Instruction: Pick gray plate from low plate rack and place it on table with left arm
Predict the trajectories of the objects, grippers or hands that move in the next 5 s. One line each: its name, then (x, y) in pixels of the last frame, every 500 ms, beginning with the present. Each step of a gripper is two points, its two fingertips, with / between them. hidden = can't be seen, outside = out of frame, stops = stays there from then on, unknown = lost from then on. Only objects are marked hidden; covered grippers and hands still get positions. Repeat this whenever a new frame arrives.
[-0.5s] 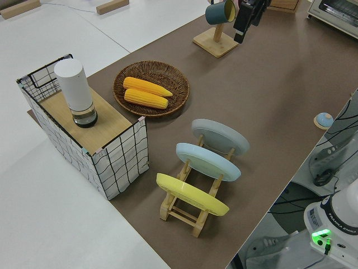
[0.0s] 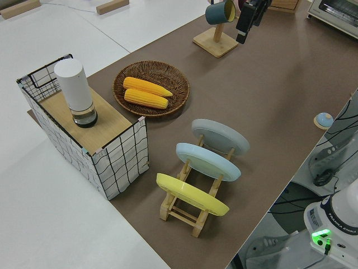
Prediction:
gray plate: (220, 137) (220, 137) (220, 137) (220, 137) (220, 137) (220, 137) (220, 137) (219, 135) (218, 131) (225, 118) (235, 101)
robot's left gripper: (254, 26)/(240, 42) (252, 30)/(239, 46) (250, 31)/(238, 48) (244, 45)/(232, 59) (231, 73)/(220, 86) (227, 98)/(216, 109) (228, 118)/(218, 131) (223, 131)/(218, 139) (220, 129)/(218, 131) (220, 114)/(219, 116) (232, 98)/(231, 99)

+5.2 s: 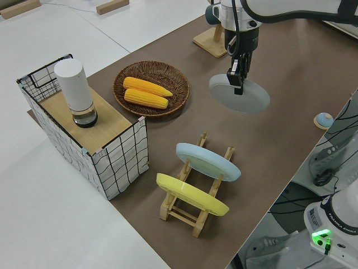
gray plate: (239, 94) (253, 85) (255, 89) (257, 93) (257, 98) (252, 105) (246, 114) stops
robot's left gripper: (240, 91)/(239, 94) (252, 83)/(251, 85) (248, 94)/(247, 96) (254, 95)/(253, 97) (259, 94)/(255, 101) (259, 86)/(250, 102) (255, 82)/(247, 97) (243, 67)/(234, 82) (237, 49)/(228, 66) (241, 24)/(231, 40) (247, 15)/(234, 29)

